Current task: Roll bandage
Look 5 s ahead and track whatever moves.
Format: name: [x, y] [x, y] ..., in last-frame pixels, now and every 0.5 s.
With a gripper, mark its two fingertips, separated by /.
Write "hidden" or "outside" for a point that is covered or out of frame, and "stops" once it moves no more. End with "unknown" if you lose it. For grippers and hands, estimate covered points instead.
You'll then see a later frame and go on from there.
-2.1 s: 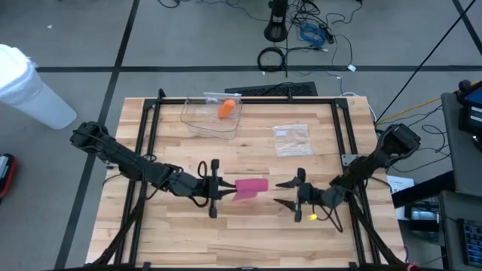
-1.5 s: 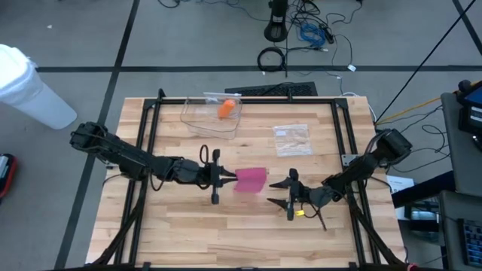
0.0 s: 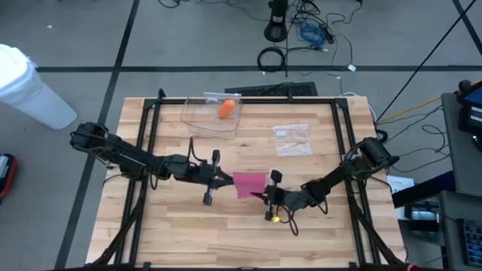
pink bandage roll: [249, 184] [249, 191] [250, 189] [250, 186] [250, 188] [251, 188] [251, 188] [251, 187] [251, 179] [250, 172] [250, 176]
robot's left gripper: [238, 181]/[238, 181] [236, 194]/[236, 195] [234, 202]/[233, 203] [232, 204]/[232, 204] [234, 194]/[234, 195] [238, 183]/[238, 183] [238, 182]/[238, 182] [239, 178]/[239, 178] [239, 173]/[239, 173] [240, 171]/[240, 172] [239, 175]/[239, 176]
robot's right gripper: [251, 192]/[251, 192] [253, 180]/[253, 180] [258, 165]/[258, 165] [262, 159]/[262, 159] [258, 182]/[258, 182] [254, 201]/[254, 201] [252, 205]/[251, 199] [255, 203]/[255, 192] [258, 204]/[259, 192] [261, 191]/[265, 181] [267, 193]/[269, 181]

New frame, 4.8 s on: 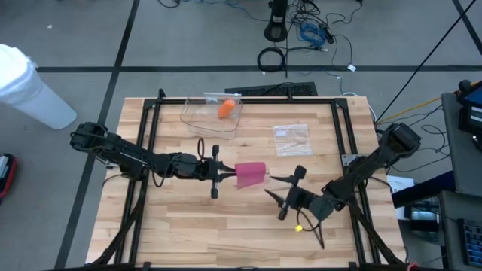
pink bandage roll: [251, 173] [250, 181] [250, 183] [249, 187] [247, 193] [245, 194] [246, 193] [247, 187] [247, 184] [245, 195] [244, 203]
robot's left gripper: [240, 172]/[240, 173] [239, 180]/[239, 180] [239, 182]/[239, 182] [237, 190]/[237, 190] [233, 200]/[232, 201] [233, 194]/[233, 195] [234, 190]/[234, 191] [236, 186]/[236, 187] [236, 184]/[236, 184] [235, 194]/[235, 194] [232, 202]/[232, 202]
robot's right gripper: [265, 188]/[270, 176] [267, 190]/[269, 179] [248, 197]/[249, 187] [249, 186]/[249, 186] [252, 174]/[252, 174] [248, 188]/[248, 188] [244, 198]/[244, 198] [247, 202]/[246, 196] [254, 192]/[256, 185] [264, 201]/[265, 193] [266, 209]/[267, 201]

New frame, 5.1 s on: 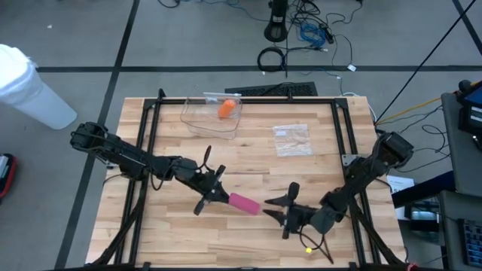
robot's right gripper: [264, 210]/[265, 202] [257, 207]/[258, 201] [254, 200]/[255, 196] [254, 200]/[254, 199] [254, 198]/[254, 197] [250, 201]/[250, 201] [250, 201]/[251, 197] [257, 206]/[258, 195] [260, 199]/[261, 190] [255, 204]/[255, 197] [255, 202]/[255, 201]

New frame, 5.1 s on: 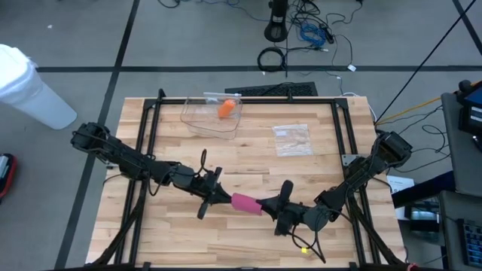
pink bandage roll: [246, 204] [246, 204] [243, 207] [243, 208] [243, 208] [243, 208] [243, 209] [242, 210] [241, 212] [242, 215] [242, 217]
robot's left gripper: [235, 199]/[235, 199] [234, 198]/[233, 201] [231, 203]/[230, 207] [231, 203]/[230, 205] [230, 204]/[230, 207] [229, 202]/[229, 204] [230, 202]/[230, 202] [230, 205]/[230, 205] [227, 208]/[227, 209] [227, 192]/[226, 197] [228, 209]/[227, 214]
robot's right gripper: [255, 202]/[255, 201] [255, 200]/[255, 200] [252, 201]/[252, 201] [251, 201]/[251, 201] [251, 203]/[251, 202] [252, 205]/[252, 205] [252, 209]/[253, 204] [252, 209]/[253, 200] [250, 209]/[250, 208] [252, 211]/[252, 211] [251, 214]/[251, 213]

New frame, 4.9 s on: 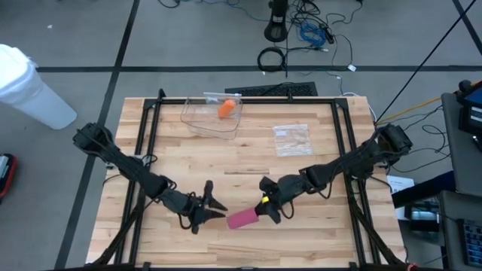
pink bandage roll: [242, 218] [239, 210] [236, 202] [238, 204] [240, 206] [241, 209] [242, 206] [244, 195] stops
robot's left gripper: [228, 210]/[226, 215] [228, 192]/[228, 198] [220, 196]/[220, 203] [223, 195]/[223, 201] [228, 201]/[228, 205] [231, 202]/[231, 203] [229, 198]/[229, 198] [233, 193]/[233, 193] [233, 189]/[234, 195] [232, 186]/[233, 197] [231, 180]/[233, 193]
robot's right gripper: [252, 214]/[252, 214] [245, 204]/[245, 204] [247, 198]/[247, 198] [247, 198]/[247, 198] [248, 201]/[248, 201] [254, 206]/[254, 203] [269, 190]/[271, 182] [264, 201]/[266, 195] [253, 199]/[254, 194] [262, 177]/[263, 174] [242, 183]/[243, 180]

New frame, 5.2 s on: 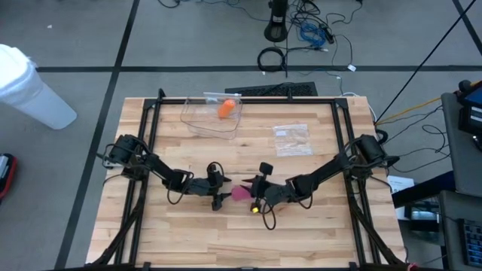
clear plastic bag: [292, 140] [292, 140] [292, 140] [292, 140] [292, 140] [292, 139] [286, 142] [274, 155] [264, 170] [264, 172] [269, 165]
robot's left gripper: [231, 181]/[233, 194] [232, 182]/[233, 196] [226, 177]/[228, 191] [216, 178]/[218, 193] [208, 174]/[210, 190] [209, 151]/[215, 166] [219, 139]/[223, 153] [220, 146]/[223, 161] [224, 153]/[225, 169] [232, 162]/[231, 178] [240, 164]/[239, 180]
robot's right gripper: [241, 184]/[242, 181] [239, 185]/[240, 181] [243, 178]/[244, 175] [254, 168]/[257, 163] [271, 162]/[276, 155] [277, 153]/[282, 147] [281, 152]/[281, 152] [266, 171]/[266, 171] [267, 172]/[267, 172] [266, 166]/[266, 166] [266, 160]/[266, 160]

